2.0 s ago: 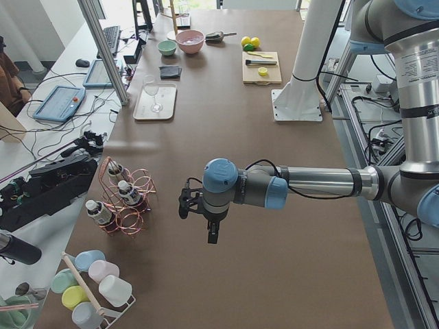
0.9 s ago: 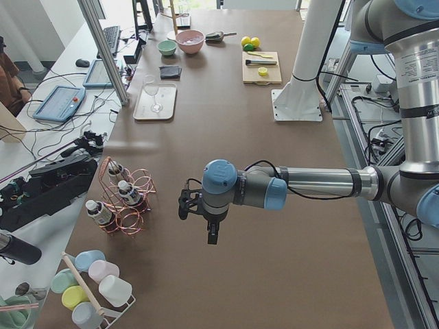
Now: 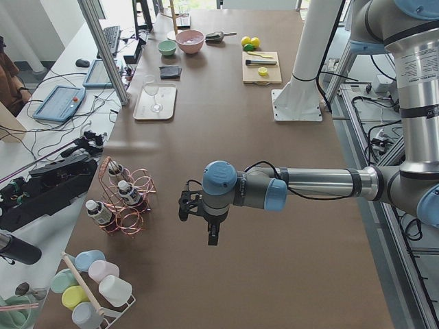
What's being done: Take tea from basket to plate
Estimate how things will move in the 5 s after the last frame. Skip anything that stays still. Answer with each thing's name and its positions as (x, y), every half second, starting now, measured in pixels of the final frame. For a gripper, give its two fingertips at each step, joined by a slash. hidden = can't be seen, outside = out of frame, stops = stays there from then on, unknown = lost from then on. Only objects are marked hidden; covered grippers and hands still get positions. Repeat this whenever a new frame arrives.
robot's left gripper: (212, 240)/(214, 215) (212, 241)/(214, 216) (212, 240)/(214, 215) (212, 239)/(213, 214) (212, 239)/(213, 214) (206, 231)/(200, 207) (179, 203)/(161, 185) (145, 180)/(121, 169) (122, 177)/(95, 169) (122, 177)/(96, 170) (116, 176)/(93, 169)
robot's right gripper: (223, 5)/outside (223, 5)/outside (223, 5)/outside (223, 5)/outside (222, 7)/(222, 1) (221, 11)/(219, 5) (216, 17)/(212, 14) (213, 22)/(204, 21) (217, 37)/(205, 36) (218, 35)/(205, 35) (222, 33)/(208, 34)

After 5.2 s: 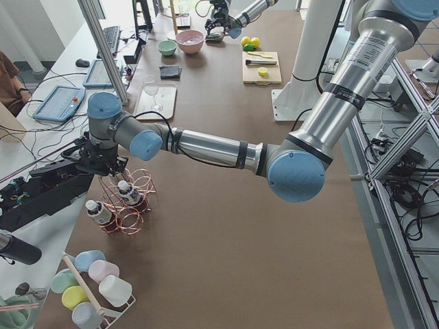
copper wire basket: (128, 198) (129, 198) (132, 194) (153, 165) (175, 137) (195, 111) (207, 102) (219, 93) (229, 86) stops
tea bottle with white cap: (121, 178) (121, 178) (124, 175) (144, 148) (165, 122) (184, 98) (197, 91) (210, 83) (220, 77) stops
tea bottle with white cap: (102, 215) (104, 216) (108, 213) (133, 183) (158, 152) (182, 125) (196, 116) (210, 106) (221, 98) stops
tea bottle with white cap: (132, 196) (134, 196) (138, 192) (160, 164) (182, 136) (202, 110) (214, 101) (226, 92) (236, 84) stops
robot's left gripper: (114, 175)/(95, 170) (113, 174)/(98, 170) (105, 168)/(98, 166) (126, 134)/(119, 132) (166, 98)/(160, 97) (192, 75)/(187, 74) (207, 65)/(202, 65) (222, 60)/(218, 60) (227, 58)/(223, 58) stops
robot's right gripper: (224, 34)/(209, 34) (227, 37)/(213, 38) (229, 42)/(215, 44) (230, 47)/(215, 48) (231, 48)/(217, 50) (232, 49)/(218, 51) (233, 50)/(219, 52) stops

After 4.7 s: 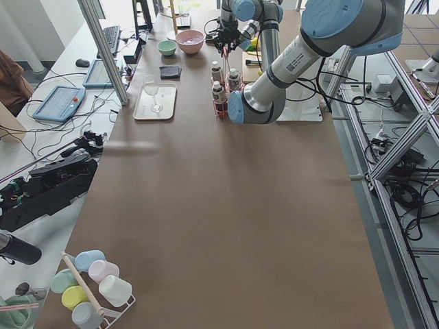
tea bottle with white cap: (217, 77) (218, 77) (218, 77) (218, 77) (218, 77) (218, 77) (218, 77) (218, 77) (218, 73) (220, 65) (221, 57)
robot's right gripper: (234, 50)/(220, 53) (235, 51)/(221, 53) (235, 51)/(221, 53) (233, 50)/(219, 52) (226, 54)/(211, 53) (223, 62)/(207, 59) (223, 67)/(208, 64) (220, 71)/(211, 69) (219, 71)/(213, 69) (224, 60)/(218, 59) (220, 48)/(215, 47)

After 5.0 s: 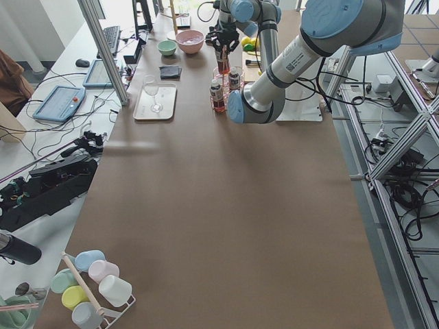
copper wire basket: (226, 84) (226, 84) (219, 85) (204, 89) (189, 99) (175, 118) (160, 148) (145, 178) (139, 186) (135, 186) (134, 186)
tea bottle with white cap: (222, 57) (209, 49) (193, 47) (173, 56) (163, 65) (164, 74) stops
tea bottle with white cap: (217, 96) (216, 96) (210, 99) (194, 104) (178, 116) (161, 135) (142, 164) (123, 193) (116, 202) stops
tea bottle with white cap: (234, 83) (233, 83) (226, 84) (212, 88) (198, 99) (183, 118) (168, 147) (152, 175) (145, 183) (141, 184) (141, 183)
robot's left gripper: (225, 60)/(221, 60) (225, 60)/(221, 60) (216, 57)/(212, 57) (200, 56)/(196, 56) (186, 72)/(181, 72) (171, 92)/(165, 91) (155, 120)/(149, 119) (132, 152)/(126, 151) (119, 162)/(113, 161) (114, 169)/(108, 169) (112, 169)/(104, 168)
robot's right gripper: (221, 48)/(215, 47) (210, 37)/(204, 35) (188, 31)/(183, 30) (163, 39)/(158, 37) (158, 55)/(154, 52) (159, 63)/(156, 61) (160, 64)/(157, 61) (159, 64)/(156, 61) (162, 66)/(155, 59) (163, 62)/(154, 54) (174, 55)/(163, 48)

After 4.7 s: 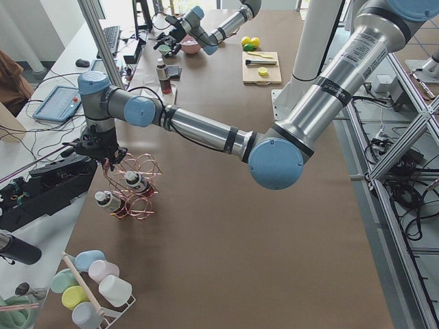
robot's left gripper: (113, 170)/(106, 169) (115, 167)/(100, 165) (121, 163)/(95, 157) (153, 178)/(132, 166) (173, 207)/(164, 188) (185, 226)/(186, 202) (195, 238)/(199, 214) (203, 245)/(207, 221) (204, 241)/(205, 216) stops
robot's right gripper: (165, 57)/(155, 49) (181, 54)/(170, 48) (198, 47)/(189, 42) (205, 47)/(198, 42) (207, 34)/(200, 28) (211, 26)/(211, 20) (223, 21)/(226, 14) (232, 11)/(232, 5) stops

